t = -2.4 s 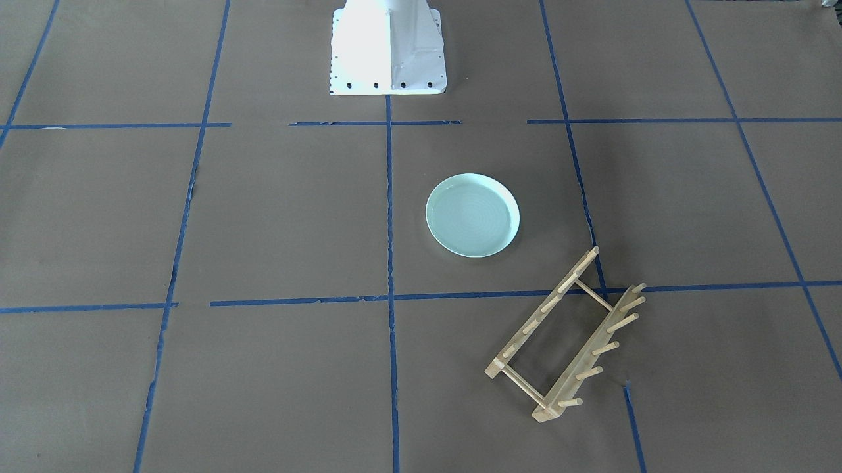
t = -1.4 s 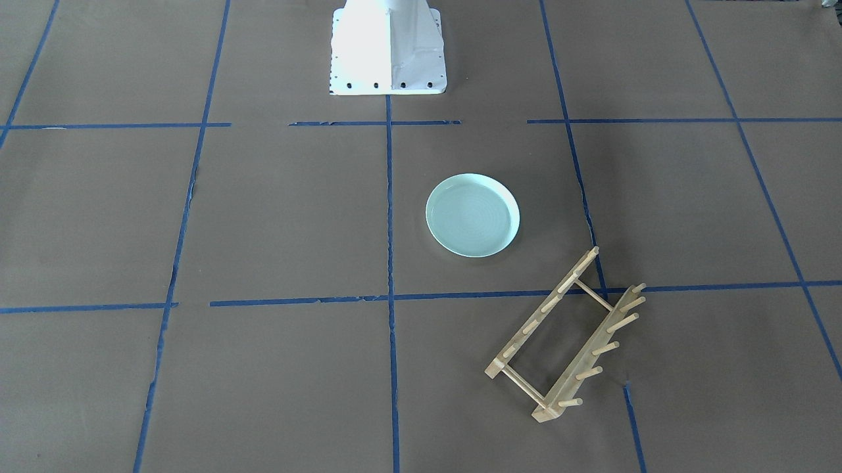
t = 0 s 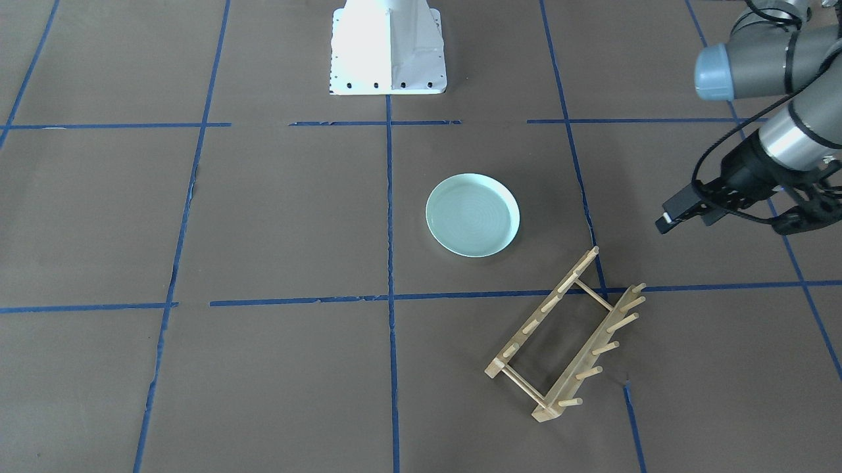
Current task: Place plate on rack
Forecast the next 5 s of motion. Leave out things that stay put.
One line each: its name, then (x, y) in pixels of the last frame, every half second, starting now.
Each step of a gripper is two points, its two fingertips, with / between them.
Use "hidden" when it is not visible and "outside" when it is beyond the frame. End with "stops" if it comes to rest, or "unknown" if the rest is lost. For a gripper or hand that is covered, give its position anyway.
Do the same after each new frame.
light blue plate: (472, 214) (472, 214) (472, 214) (472, 214) (472, 214) (472, 214) (473, 216) (483, 225) (518, 252) (553, 279) (564, 305)
robot's left gripper: (708, 221)/(666, 227) (570, 210)/(525, 223) (476, 203)/(432, 216) (452, 212)/(410, 219) (449, 217)/(411, 220) (447, 220)/(416, 222) (440, 223)/(426, 224) (431, 226)/(430, 226) (437, 246)/(436, 246) (544, 282)/(543, 283) (636, 328)/(636, 329)

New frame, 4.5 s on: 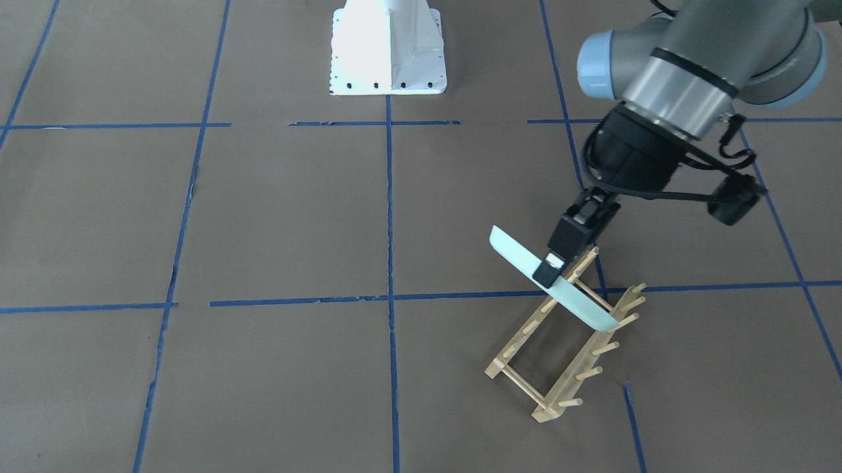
light blue plate: (553, 279) (564, 305) (575, 331) (582, 349) (579, 348) (573, 347) (562, 348) (558, 356) stops
robot's left gripper: (540, 282)/(539, 282) (634, 326)/(634, 327) (638, 355)/(639, 355) (591, 346)/(592, 346) (586, 344)/(586, 344) (575, 341)/(575, 342) (557, 342)/(557, 342) (557, 345)/(556, 345) (567, 344)/(557, 348) (650, 314)/(619, 326) (789, 278)/(737, 285)

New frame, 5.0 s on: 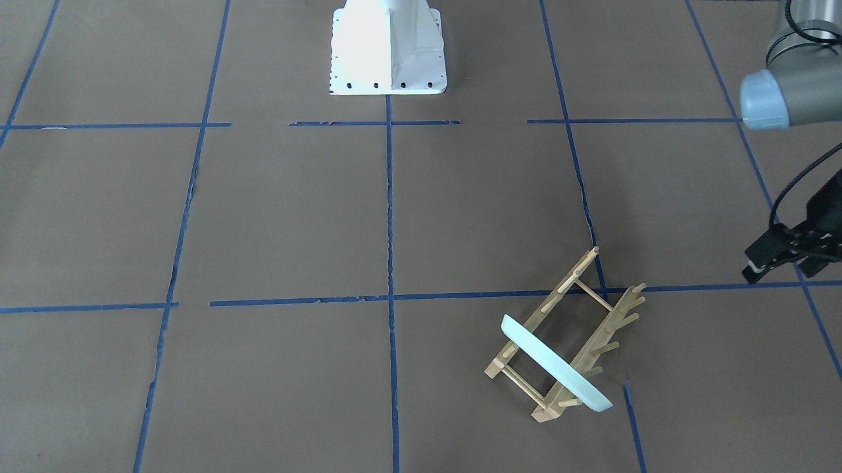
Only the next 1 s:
robot's left gripper: (799, 275)/(746, 280) outside outside

